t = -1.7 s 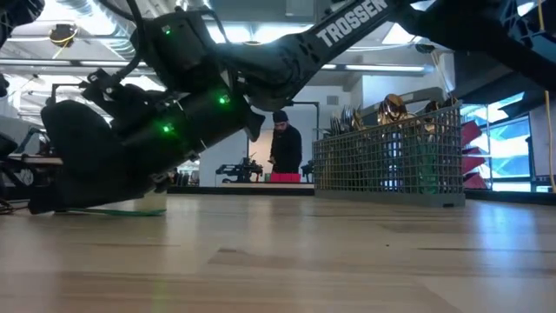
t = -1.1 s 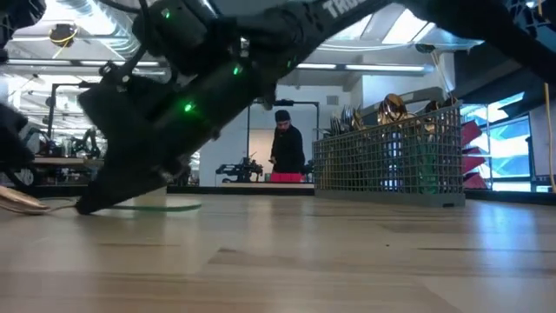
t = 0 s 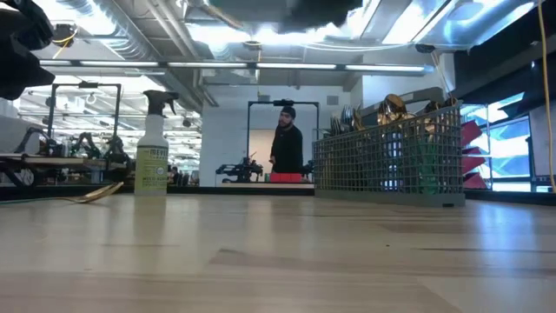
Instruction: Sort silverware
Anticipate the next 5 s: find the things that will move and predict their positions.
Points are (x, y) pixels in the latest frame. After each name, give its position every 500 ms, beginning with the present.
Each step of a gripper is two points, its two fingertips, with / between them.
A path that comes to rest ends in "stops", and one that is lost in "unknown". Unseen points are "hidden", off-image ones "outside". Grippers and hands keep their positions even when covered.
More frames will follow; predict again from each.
gold spoon with green handle: (261, 24) (345, 32) (359, 39) (355, 46) (352, 53) (353, 63) (357, 76) (363, 102) (369, 127) (374, 148) (374, 148)
robot's left gripper: (53, 72)/outside (65, 75)/(20, 42) (112, 80)/(102, 66) (222, 29)/(226, 21) (312, 39)/(312, 39) (339, 32)/(339, 32) (349, 23)/(349, 23) (345, 6)/(345, 6) (244, 9)/(244, 9) (168, 70)/(168, 70) (143, 147)/(137, 145)
robot's right gripper: (282, 36)/(282, 36) (356, 22)/(356, 22) (346, 50)/(346, 50) (344, 51)/(344, 51) (345, 54)/(345, 54) (347, 65)/(347, 65) (355, 82)/(355, 82) (379, 97)/(380, 97) (385, 97)/(387, 97) (359, 52)/(366, 57) (347, 22)/(351, 28)

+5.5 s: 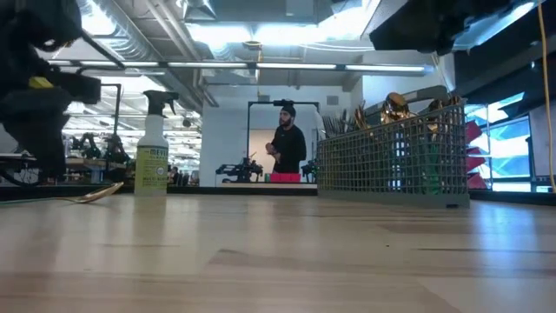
gold spoon with green handle: (61, 197) (61, 197) (96, 176) (235, 67) (320, 60) (386, 83) (395, 143) stops
robot's left gripper: (62, 169)/(65, 170) (40, 203)/(43, 206) (61, 202)/(61, 202) (236, 46)/(236, 46) (379, 26)/(379, 26) (392, 78)/(393, 77) (394, 50)/(404, 40) outside (216, 67)/(209, 57) (212, 74)/(204, 65) (214, 74)/(206, 66)
robot's right gripper: (371, 40)/(373, 48) (384, 62)/(385, 69) (398, 61)/(394, 72) outside outside outside (539, 114)/(514, 125) (394, 11)/(397, 13) (361, 96)/(374, 105) (374, 115)/(384, 119) (366, 110)/(367, 111)

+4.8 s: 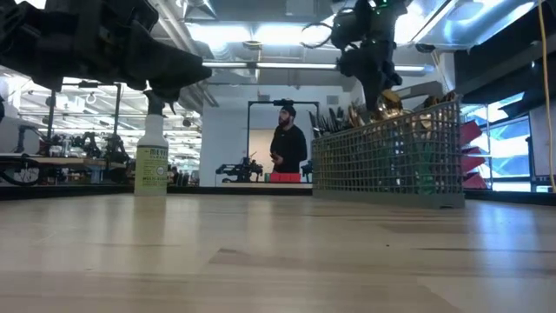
gold spoon with green handle: (371, 147) (391, 143) (410, 138) (412, 138) (412, 138) (412, 138) (412, 138) (412, 138) (403, 137) stops
gold spoon with green handle: (392, 143) (405, 137) (418, 132) (421, 130) (421, 130) (421, 130) (421, 130) (421, 130) (411, 129) stops
gray cutlery basket: (389, 154) (397, 153) (405, 151) (407, 151) (407, 151) (407, 151) (407, 151) (407, 151) (397, 151) stops
robot's left gripper: (212, 73)/(204, 65) (214, 74)/(206, 66) (214, 74)/(207, 66) (214, 74)/(207, 67) (214, 74)/(207, 67) (213, 77)/(206, 70) (198, 59)/(188, 50) (158, 40)/(143, 27) (144, 49)/(128, 39) (123, 35)/(98, 24) (114, 38)/(86, 27)
robot's right gripper: (368, 112)/(371, 114) (363, 106)/(364, 106) (362, 93)/(362, 93) (363, 91)/(362, 92) (358, 78)/(356, 81) outside/(365, 9) (488, 3)/(470, 29) (468, 42)/(452, 62) (481, 39)/(455, 58) outside/(505, 33) outside

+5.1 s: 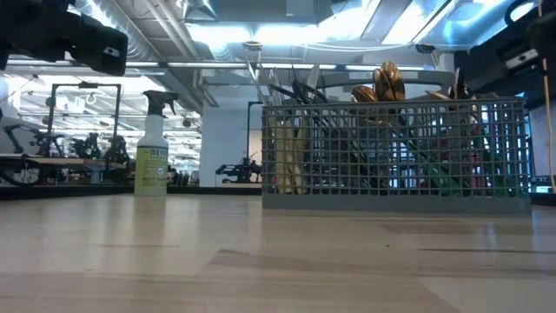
gold spoon with green handle: (402, 136) (394, 138) (389, 139) (376, 141) stops
gold spoon with green handle: (409, 128) (403, 130) (399, 131) (388, 135) stops
gray cutlery basket: (395, 150) (385, 151) (379, 152) (363, 154) stops
robot's left gripper: (114, 39)/(86, 27) (116, 38)/(89, 24) (122, 42)/(97, 30) (123, 42)/(98, 31) (114, 34)/(88, 23) (108, 37)/(85, 27) (119, 49)/(100, 40) (114, 69)/(94, 62) (105, 91)/(85, 86) stops
robot's right gripper: outside outside outside/(554, 125) (530, 16)/(482, 46) outside/(500, 64) (522, 25)/(480, 46) (488, 48)/(460, 63) (490, 41)/(485, 44) (495, 50)/(478, 57) stops

